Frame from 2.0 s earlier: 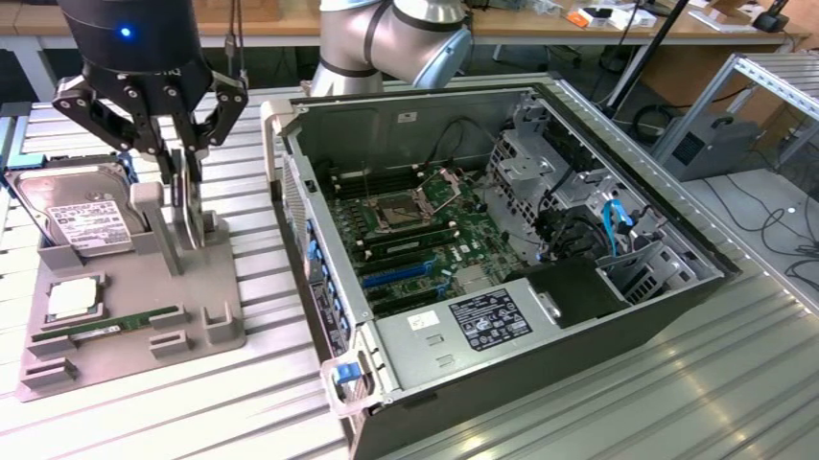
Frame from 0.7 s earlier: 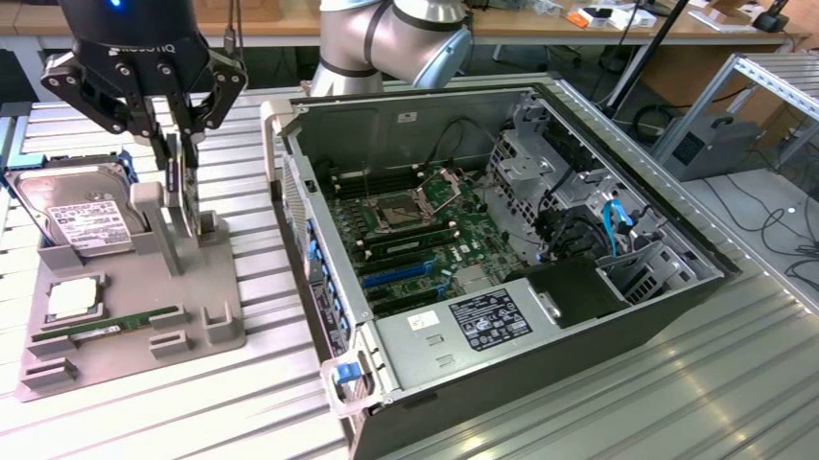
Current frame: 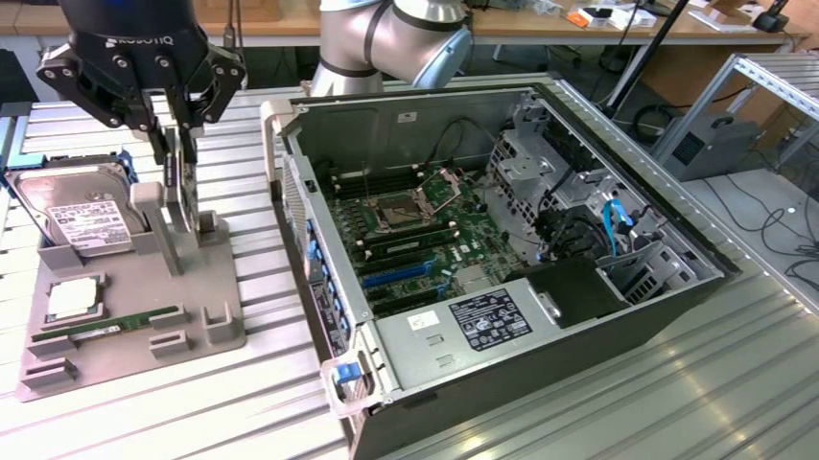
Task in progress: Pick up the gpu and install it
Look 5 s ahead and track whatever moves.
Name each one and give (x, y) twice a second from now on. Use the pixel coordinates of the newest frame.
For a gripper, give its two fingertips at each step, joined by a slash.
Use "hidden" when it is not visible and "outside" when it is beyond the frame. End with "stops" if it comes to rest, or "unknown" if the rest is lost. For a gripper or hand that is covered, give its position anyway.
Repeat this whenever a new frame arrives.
graphics card: (180, 175) (179, 170) (177, 166) (176, 164) (176, 163) (182, 161) (187, 160) (192, 158) (197, 156) (216, 152) (227, 150)
gripper: (290, 140)/(272, 141) (290, 134)/(271, 135) (289, 129)/(270, 130) (289, 124)/(270, 125) (289, 127)/(270, 128) (288, 121)/(269, 121) (288, 118)/(269, 119) (289, 118)/(269, 119) (304, 117)/(285, 118) (323, 116)/(304, 117) (332, 116)/(314, 117)

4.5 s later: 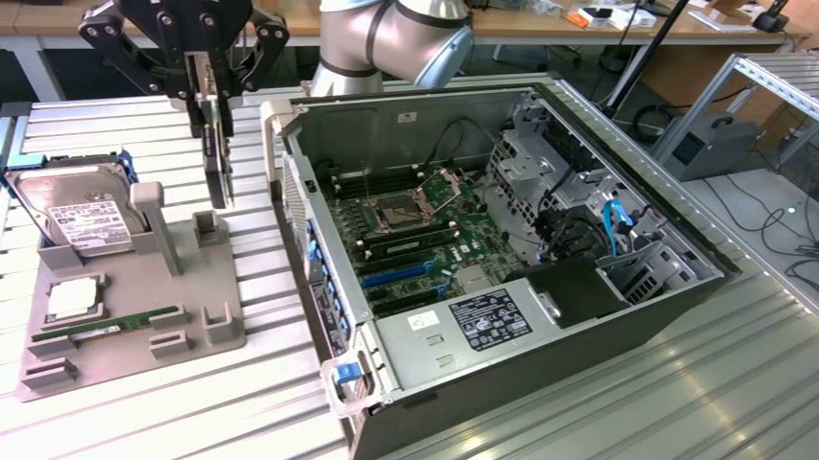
graphics card: (216, 152) (227, 150) (238, 149) (250, 147) (264, 145) (278, 144) (293, 143) (307, 141) (322, 140) (338, 138) (358, 136)
gripper: (323, 116)/(304, 117) (332, 116)/(314, 117) (341, 116)/(322, 116) (350, 115)/(332, 116) (362, 115)/(344, 116) (373, 115)/(355, 115) (386, 114)/(369, 115) (394, 114)/(377, 115) (408, 114)/(391, 114) (427, 113)/(411, 113) (444, 112)/(427, 113)

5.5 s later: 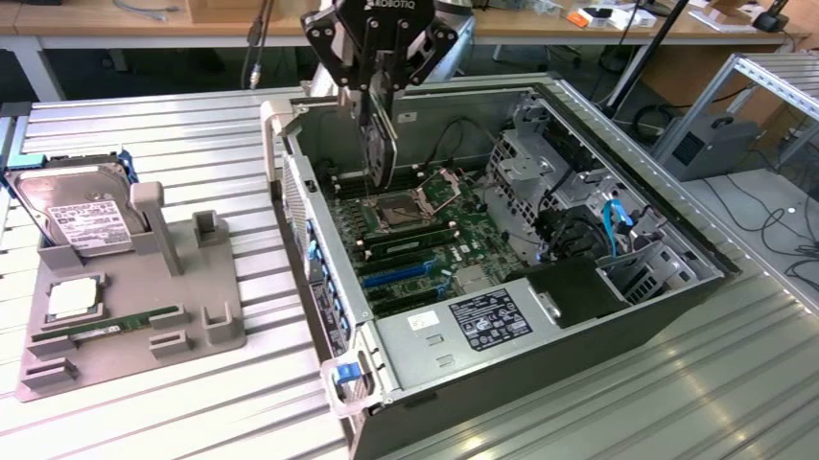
graphics card: (376, 135) (387, 136) (397, 137) (405, 137) (415, 137) (424, 136) (434, 135) (449, 134) (463, 134) (477, 133) (486, 133)
gripper: (458, 113)/(442, 114) (468, 115)/(452, 115) (479, 117)/(464, 117) (489, 118)/(474, 119) (498, 119)/(483, 120) (508, 120)/(493, 121) (517, 121)/(502, 121) (531, 121)/(516, 121) (539, 121)/(525, 121) (554, 121)/(541, 121) (565, 121)/(552, 121)

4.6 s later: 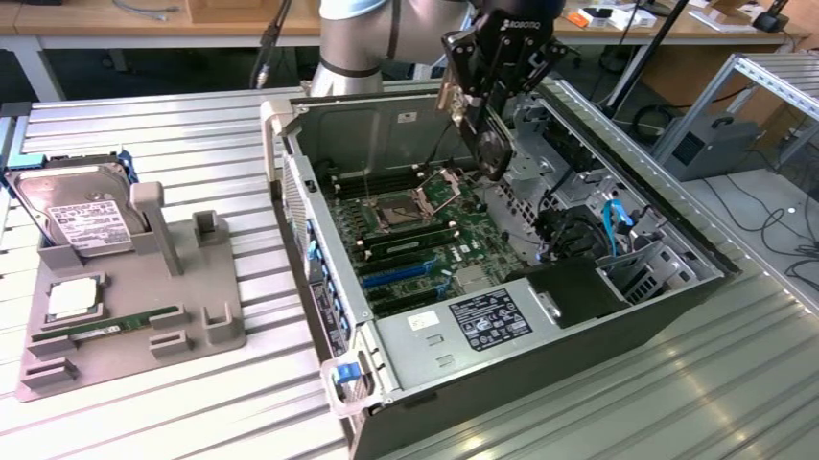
graphics card: (480, 133) (487, 134) (493, 134) (495, 135) (496, 136) (497, 136) (498, 137) (501, 138) stops
gripper: (557, 121)/(544, 121) (568, 121)/(554, 121) (571, 122)/(557, 122) (572, 124)/(559, 124) (574, 125)/(560, 125) (575, 126)/(562, 126) (577, 126)/(563, 127) (579, 127)/(566, 128) stops

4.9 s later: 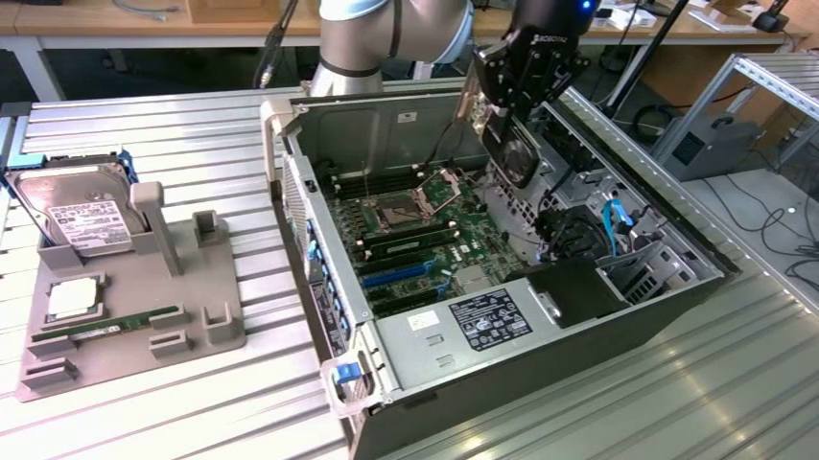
gripper: (583, 130)/(570, 131) (584, 135)/(571, 136) (584, 140)/(571, 141) stops

